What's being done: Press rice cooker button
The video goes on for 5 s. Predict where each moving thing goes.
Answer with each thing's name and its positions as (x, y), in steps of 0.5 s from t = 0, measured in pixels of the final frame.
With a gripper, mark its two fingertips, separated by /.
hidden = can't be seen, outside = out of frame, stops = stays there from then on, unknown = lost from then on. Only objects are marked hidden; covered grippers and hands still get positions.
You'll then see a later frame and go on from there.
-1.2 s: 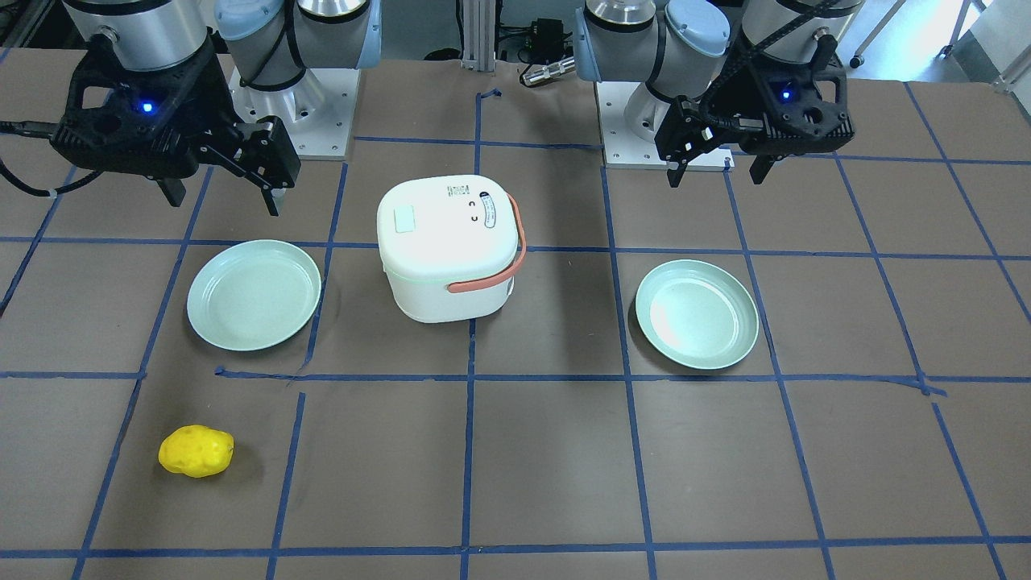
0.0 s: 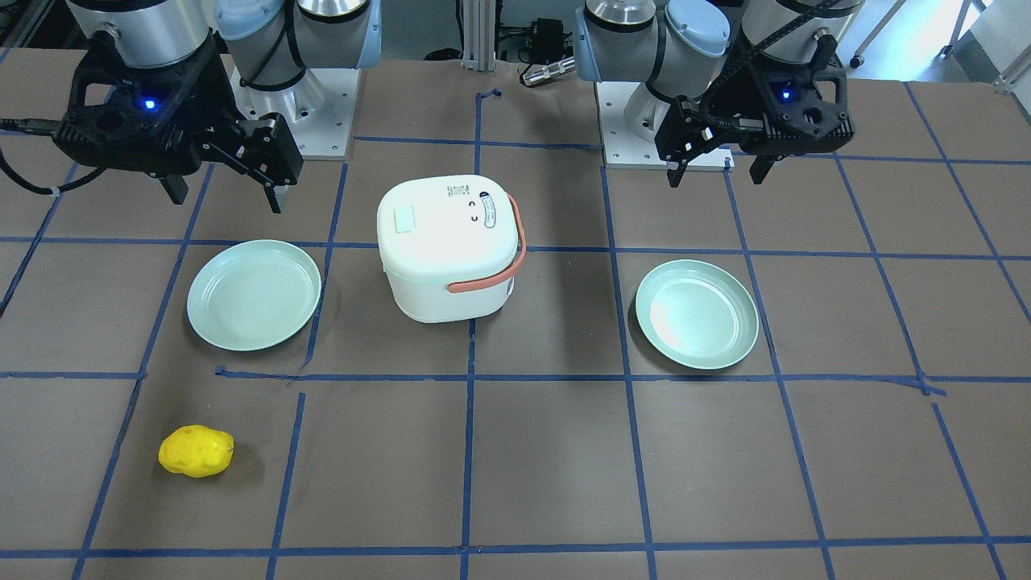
left gripper: (179, 203)/(277, 211) (187, 204)/(280, 212) (202, 205)/(286, 213) (307, 208)/(342, 212) (380, 213)/(386, 214) (399, 220)/(405, 220) (401, 222)/(408, 222) (401, 222)/(408, 222) (401, 221)/(408, 221) (390, 219)/(407, 219) (365, 215)/(404, 215)

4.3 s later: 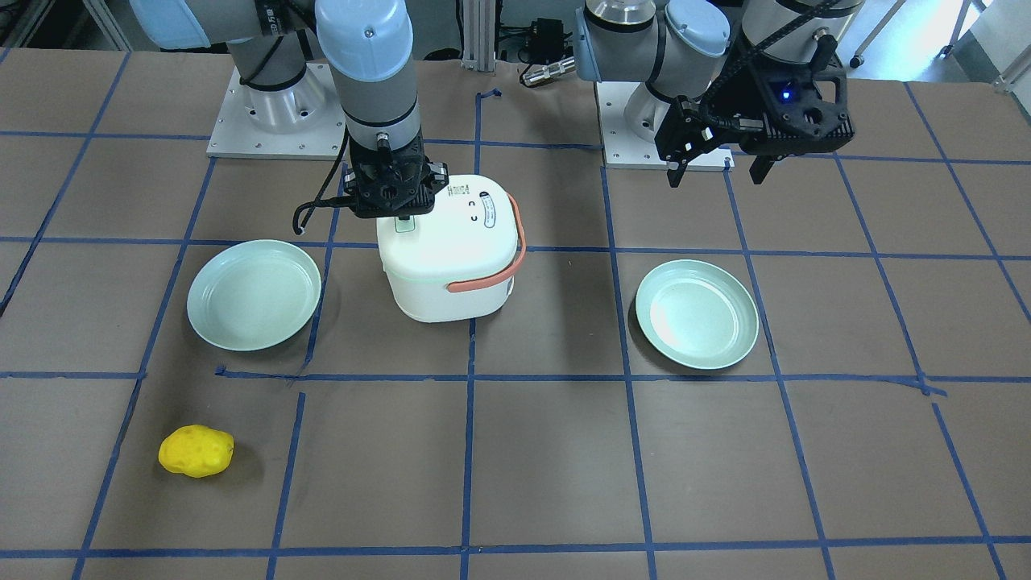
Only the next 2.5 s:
white rice cooker lid: (446, 221) (448, 216) (451, 212) (468, 200) (489, 185) (504, 176)
left gripper: (401, 221)/(408, 221) (376, 217)/(405, 217) (351, 213)/(403, 213) (274, 209)/(346, 212) (184, 205)/(274, 210) (121, 201)/(224, 209)

